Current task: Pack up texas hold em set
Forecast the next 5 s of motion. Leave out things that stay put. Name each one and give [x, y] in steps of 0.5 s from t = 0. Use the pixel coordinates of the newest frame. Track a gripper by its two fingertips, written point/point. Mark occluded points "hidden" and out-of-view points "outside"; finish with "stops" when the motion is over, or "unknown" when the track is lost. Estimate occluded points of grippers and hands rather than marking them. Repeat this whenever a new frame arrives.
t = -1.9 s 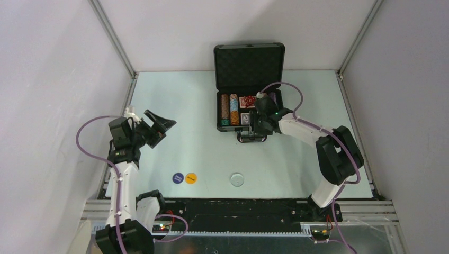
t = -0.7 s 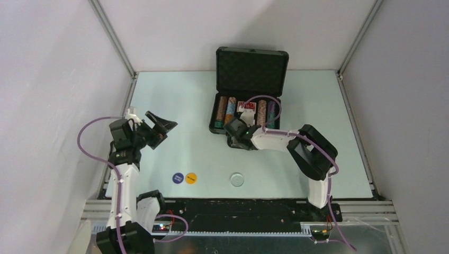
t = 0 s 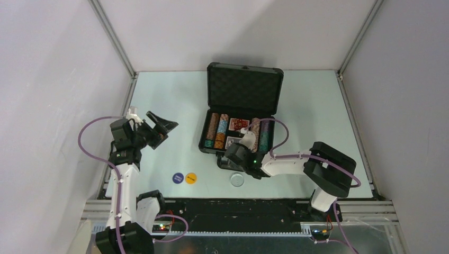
robot's right gripper: [231, 163]/[237, 164] [234, 163]/[243, 163] [236, 163]/[246, 164] [237, 162]/[246, 164] [237, 161]/[246, 164] [239, 161]/[254, 161] [232, 182]/[250, 180] [229, 181]/[245, 179] [229, 179]/[241, 177] [225, 164]/[237, 162] [232, 137]/[244, 135]

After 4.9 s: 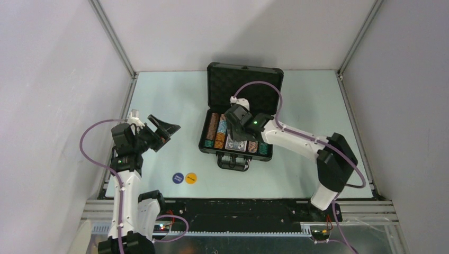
yellow blind button: [191, 178] [191, 178] [191, 178] [191, 178] [191, 178] [191, 179] hidden hidden [167, 196] stops
robot's left gripper: [170, 137]/[179, 126] [170, 137]/[179, 126] [170, 137]/[179, 126] [156, 149]/[168, 135] [139, 156]/[153, 140] [139, 157]/[153, 141] [139, 157]/[153, 141] [140, 157]/[153, 141] [141, 157]/[154, 141] [141, 156]/[155, 140] [136, 153]/[150, 136]
robot's right gripper: [232, 138]/[244, 136] [232, 141]/[242, 138] [229, 141]/[243, 138] [207, 153]/[222, 145] [184, 178]/[200, 165] [185, 182]/[198, 171] [185, 182]/[194, 173] [187, 181]/[194, 175] [193, 159]/[201, 154] [207, 155]/[218, 148] [178, 179]/[192, 169]

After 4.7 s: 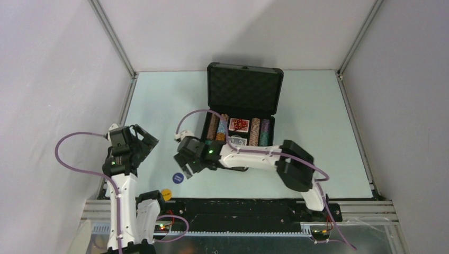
blue blind button: [177, 178] [181, 180] [184, 181] [188, 182] [190, 184] [193, 185] hidden hidden hidden hidden [197, 182]
robot's left gripper: [142, 156]/[155, 140] [132, 150]/[146, 133] [132, 151]/[146, 134] [132, 151]/[146, 134] [135, 153]/[148, 136] stops
robot's right gripper: [187, 172]/[201, 162] [172, 178]/[188, 168] [171, 178]/[184, 170] [182, 177]/[188, 172] [202, 177]/[212, 171] [199, 177]/[214, 167] [189, 191]/[205, 179] [189, 190]/[200, 180] [193, 187]/[201, 181] [192, 183]/[203, 175] [193, 182]/[200, 176]

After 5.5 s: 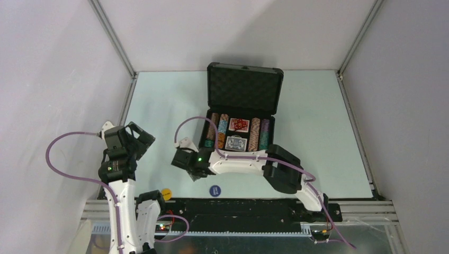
blue blind button: [215, 191] [218, 194] [218, 195] [218, 195] [218, 196] [218, 196] [224, 190] [224, 190] [224, 190] [226, 199] [226, 199]
robot's right gripper: [197, 173]/[204, 168] [208, 170]/[224, 161] [209, 191]/[227, 182] [212, 196]/[227, 189] [217, 197]/[225, 192] [217, 196]/[225, 191] [220, 169]/[226, 166] [221, 180]/[228, 177] [219, 184]/[224, 182] [222, 192]/[229, 189] [218, 190]/[236, 184]

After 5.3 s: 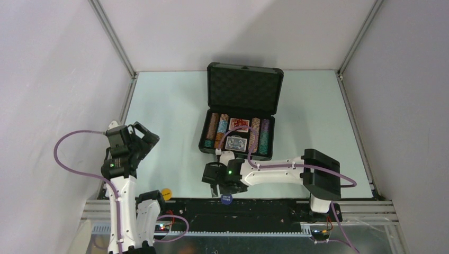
robot's right gripper: [218, 193]/[237, 190] [219, 199]/[235, 198] [221, 199]/[232, 199] [223, 195]/[232, 194] [220, 155]/[235, 154] [215, 192]/[234, 189] [215, 198]/[233, 196] [216, 198]/[231, 198] [220, 198]/[231, 198] [223, 192]/[233, 191] [233, 154]/[243, 154]

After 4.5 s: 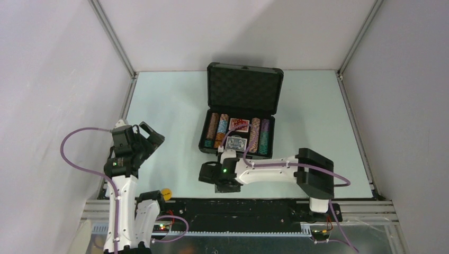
robot's left gripper: [149, 152]/[163, 137] [149, 152]/[163, 137] [148, 152]/[162, 137] [148, 152]/[162, 137] [148, 152]/[162, 137] [147, 152]/[161, 137] [131, 136]/[147, 120] [127, 136]/[144, 120] [128, 137]/[145, 121] stops
robot's right gripper: [223, 189]/[233, 188] [233, 148]/[243, 148] [234, 137]/[243, 136] [233, 137]/[242, 136] [231, 140]/[244, 139] [219, 146]/[234, 142] [181, 183]/[190, 177] [157, 189]/[159, 187] [159, 195]/[159, 195] [177, 199]/[177, 199] [181, 199]/[185, 194]

